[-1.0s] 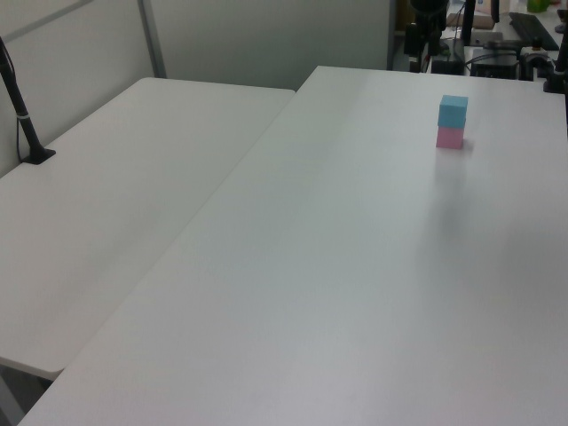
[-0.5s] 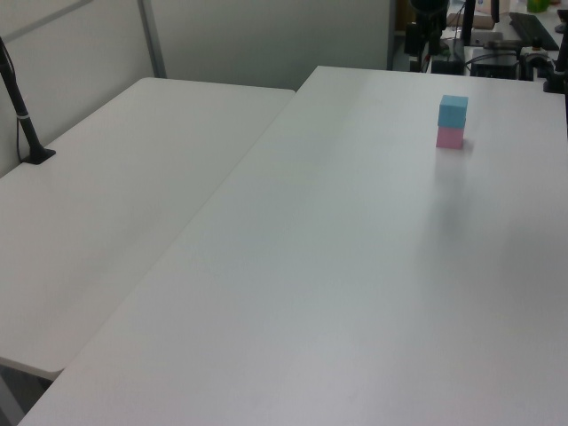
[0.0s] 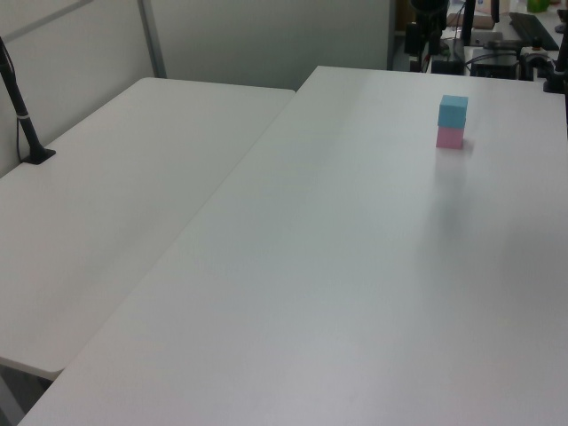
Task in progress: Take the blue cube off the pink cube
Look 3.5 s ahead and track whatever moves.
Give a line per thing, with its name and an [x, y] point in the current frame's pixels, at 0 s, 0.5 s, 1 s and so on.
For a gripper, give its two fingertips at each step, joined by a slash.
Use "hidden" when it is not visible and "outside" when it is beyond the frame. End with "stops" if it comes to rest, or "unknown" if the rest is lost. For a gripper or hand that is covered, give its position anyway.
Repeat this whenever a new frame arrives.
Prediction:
blue cube: [453, 112] [453, 112] [453, 112] [453, 112] [453, 112] [445, 112] [415, 131] [388, 178]
gripper: [434, 57]/[417, 74] [438, 54]/[421, 70] [464, 43]/[455, 57] [467, 80]/[459, 96] [463, 94]/[457, 109] [458, 105]/[455, 115] [421, 121]/[419, 132] [390, 186]/[386, 202]

